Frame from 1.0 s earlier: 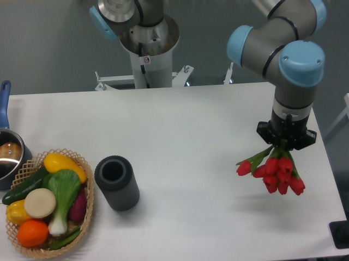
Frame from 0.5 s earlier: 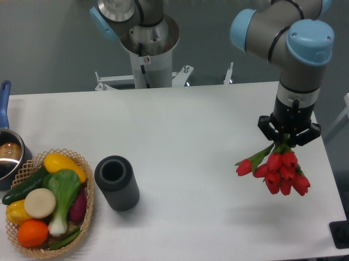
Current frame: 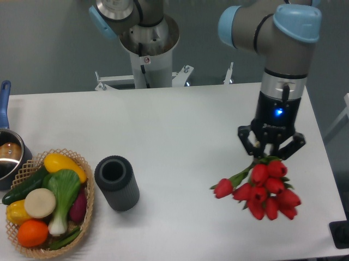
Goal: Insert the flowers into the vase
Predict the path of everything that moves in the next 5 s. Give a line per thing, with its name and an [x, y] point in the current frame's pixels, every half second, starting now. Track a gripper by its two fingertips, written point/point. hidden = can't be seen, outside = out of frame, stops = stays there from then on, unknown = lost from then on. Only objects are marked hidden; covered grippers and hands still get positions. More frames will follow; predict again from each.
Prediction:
red tulip bouquet: [262, 186] [217, 176] [172, 162] [120, 151] [95, 156] [90, 167] [87, 175] [87, 175] [89, 173] [93, 169] [94, 168]
gripper: [265, 171]/[265, 171] [211, 178]/[211, 178] [174, 158]/[174, 158] [119, 154]/[118, 153] [101, 158]/[99, 156] [103, 170]/[101, 167] [97, 177]/[95, 174] [97, 177]/[94, 173] [104, 182]/[91, 163] [126, 179]/[103, 151] [156, 164]/[128, 138]

